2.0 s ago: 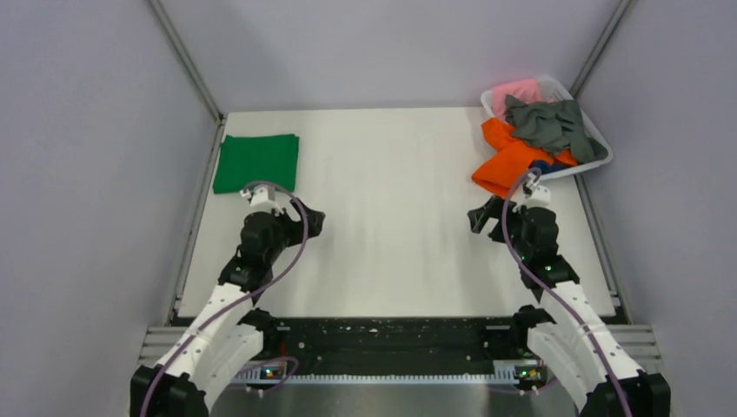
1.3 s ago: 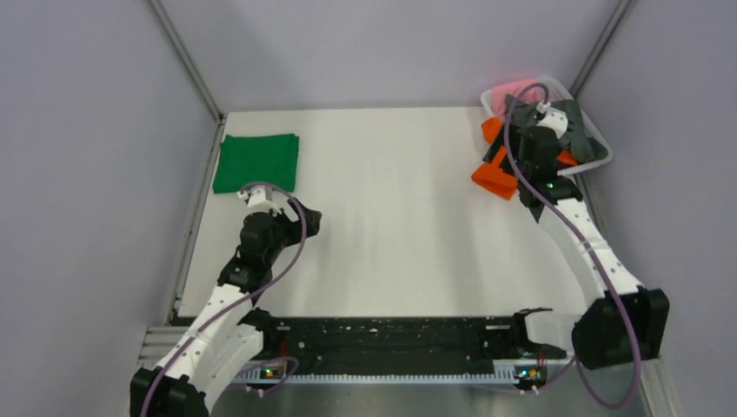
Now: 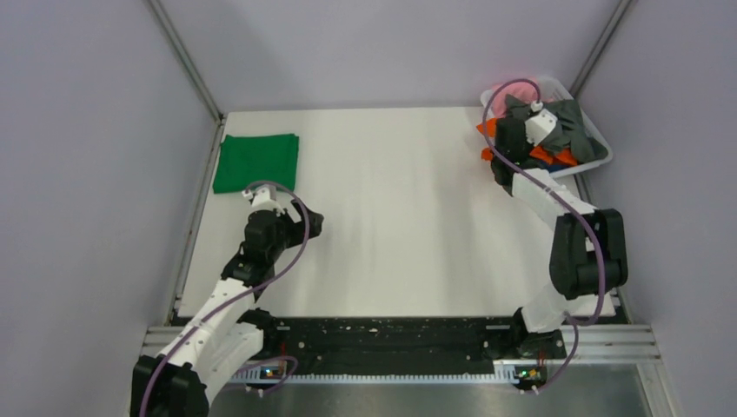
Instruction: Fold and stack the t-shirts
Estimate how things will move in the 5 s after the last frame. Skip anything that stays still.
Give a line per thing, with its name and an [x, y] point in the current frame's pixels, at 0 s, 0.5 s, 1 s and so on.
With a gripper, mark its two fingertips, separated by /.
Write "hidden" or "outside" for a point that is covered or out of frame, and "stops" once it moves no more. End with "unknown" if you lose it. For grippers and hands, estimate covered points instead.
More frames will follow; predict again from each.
orange t-shirt: [519, 146] [528, 114] [502, 110] [440, 143] [377, 177] [389, 219] [389, 219] [382, 217] [381, 215] [367, 217] [352, 218]
robot's left gripper: [295, 226]/[321, 216] [295, 226]/[321, 216] [295, 226]/[321, 216] [296, 228]/[322, 218] [285, 222]/[311, 208] [283, 249]/[308, 231] [306, 254]/[323, 241] [323, 235]/[323, 235] [310, 220]/[310, 220] [253, 166]/[253, 166] [195, 160]/[195, 160]
robot's right gripper: [509, 146]/[509, 147] [544, 66]/[544, 66] outside outside [391, 56]/[391, 56] [473, 201]/[504, 210] [455, 218]/[485, 222] [436, 235]/[461, 236] [449, 227]/[449, 227] [502, 140]/[502, 140] [530, 148]/[531, 148]

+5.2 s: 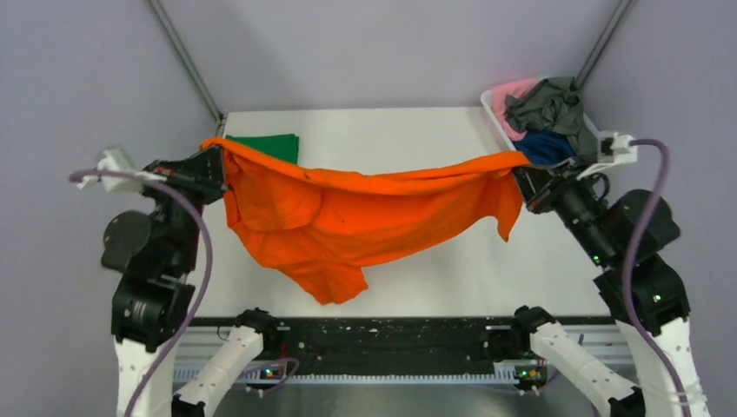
orange t-shirt: [346, 219] [357, 233] [363, 240] [363, 240] [363, 240] [363, 239] [365, 237] [366, 236] [366, 236] [366, 236] [364, 230]
robot's left gripper: [218, 141]/[218, 141] [296, 184]/[300, 182] [291, 160]/[318, 144] [288, 271]/[315, 253] [296, 312]/[313, 300] [298, 309]/[309, 302] [302, 294]/[302, 294] [303, 289]/[303, 289] [303, 288]/[303, 288] [304, 286]/[304, 286] [298, 258]/[298, 258]
robot's right gripper: [512, 161]/[513, 161] [460, 213]/[465, 215] [461, 173]/[492, 183] [475, 207]/[507, 220] [474, 212]/[505, 224] [474, 212]/[505, 224] [475, 213]/[506, 226] [478, 256]/[501, 266] [480, 260]/[490, 264] [479, 259]/[486, 261] [477, 243]/[477, 243]

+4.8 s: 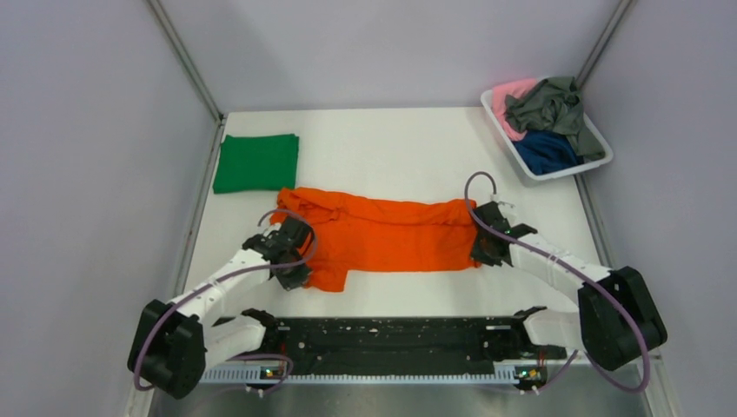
orange t-shirt: [366, 236] [358, 210] [349, 179] [359, 227] [386, 249] [391, 243] [391, 236] stops
robot's left gripper: [303, 282]/[303, 282] [273, 176]/[273, 176] [204, 119]/[204, 119] [173, 114]/[173, 114] [300, 115]/[300, 115] [331, 154]/[331, 154] [324, 139]/[342, 133] [329, 147]/[353, 135] [334, 215]/[360, 202] [344, 196]/[368, 181] [343, 200]/[366, 186]
robot's right gripper: [478, 257]/[479, 257] [481, 172]/[481, 172] [538, 118]/[539, 118] [596, 137]/[596, 137] [515, 162]/[515, 162] [494, 184]/[494, 184] [491, 156]/[498, 160] [471, 159]/[501, 171] [446, 217]/[476, 223] [446, 185]/[475, 194] [445, 158]/[472, 169]

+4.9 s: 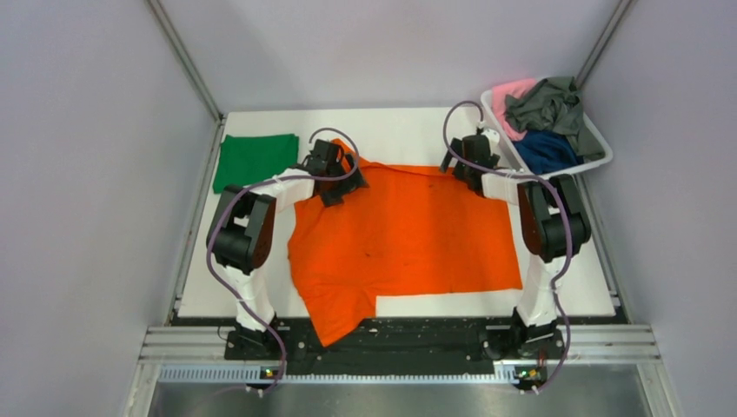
orange t-shirt: [391, 236] [394, 232] [395, 230] [395, 230] [395, 230] [394, 228] [393, 227] [393, 227] [388, 204] stops
robot's left gripper: [343, 200]/[366, 186] [341, 200]/[365, 186] [345, 172]/[367, 159] [348, 165]/[359, 159] [357, 151]/[357, 151] [361, 133]/[382, 121] [336, 122]/[362, 111] [320, 208]/[347, 198] [317, 183]/[342, 171] [322, 192]/[350, 182] [310, 284]/[338, 277]
robot's right gripper: [446, 165]/[473, 175] [441, 130]/[467, 140] [433, 189]/[462, 195] [433, 203]/[461, 208] [434, 203]/[462, 208] [435, 203]/[463, 208] [440, 201]/[469, 207] [455, 201]/[486, 208] [456, 184]/[485, 191] [469, 175]/[501, 185] [494, 209]/[527, 223]

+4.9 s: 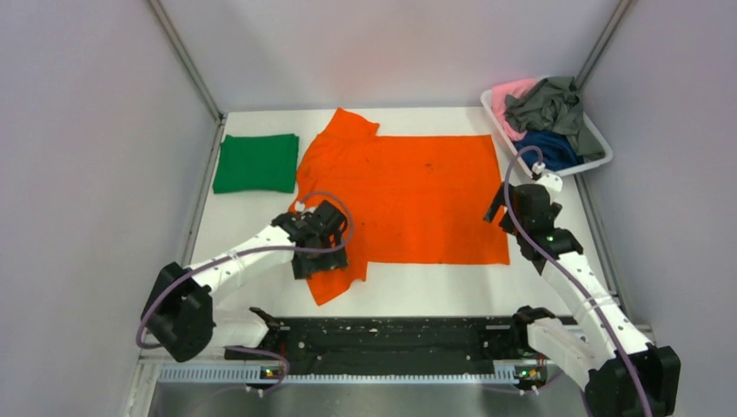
orange t-shirt: [388, 202] [388, 202] [389, 201] [390, 200] [391, 198] [396, 195] [396, 186] [395, 181] stops
robot's left gripper: [311, 276]/[340, 269] [309, 305]/[326, 298] [325, 300]/[325, 300] [327, 293]/[327, 293] [332, 274]/[332, 274] [339, 240]/[339, 240] [333, 196]/[333, 196] [328, 169]/[328, 169] [330, 160]/[332, 159] [322, 169]/[349, 158] [334, 199]/[359, 186]
robot's right gripper: [493, 209]/[527, 223] [493, 213]/[526, 226] [495, 216]/[526, 232] [496, 252]/[512, 264] [498, 257]/[504, 262] [502, 248]/[502, 248] [499, 220]/[499, 220] [501, 199]/[501, 199] [498, 193]/[499, 194] [477, 179]/[505, 193] [440, 194]/[468, 202]

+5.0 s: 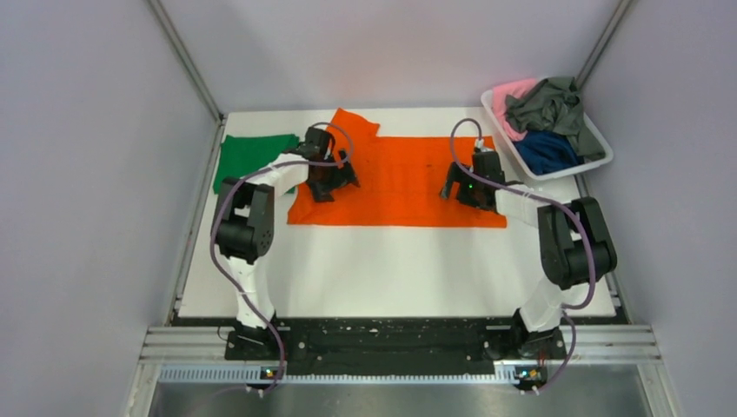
orange t-shirt: [394, 179] [397, 214] [399, 248] [393, 256] stops
robot's left gripper: [334, 201]/[358, 187] [339, 252]/[363, 236] [330, 278]/[354, 260] [314, 256]/[343, 241] [316, 167]/[339, 160] [318, 174]/[330, 172] [322, 183]/[326, 182] [325, 187]/[325, 187] [327, 181]/[327, 181] [329, 188]/[329, 188] [328, 189]/[328, 189]
robot's right gripper: [441, 195]/[468, 203] [450, 238]/[479, 246] [455, 258]/[482, 272] [461, 239]/[491, 251] [468, 218]/[501, 227] [469, 221]/[501, 229] [470, 220]/[503, 229] [477, 199]/[509, 209] [475, 185]/[499, 192] [479, 187]/[497, 193] [490, 196]/[493, 197]

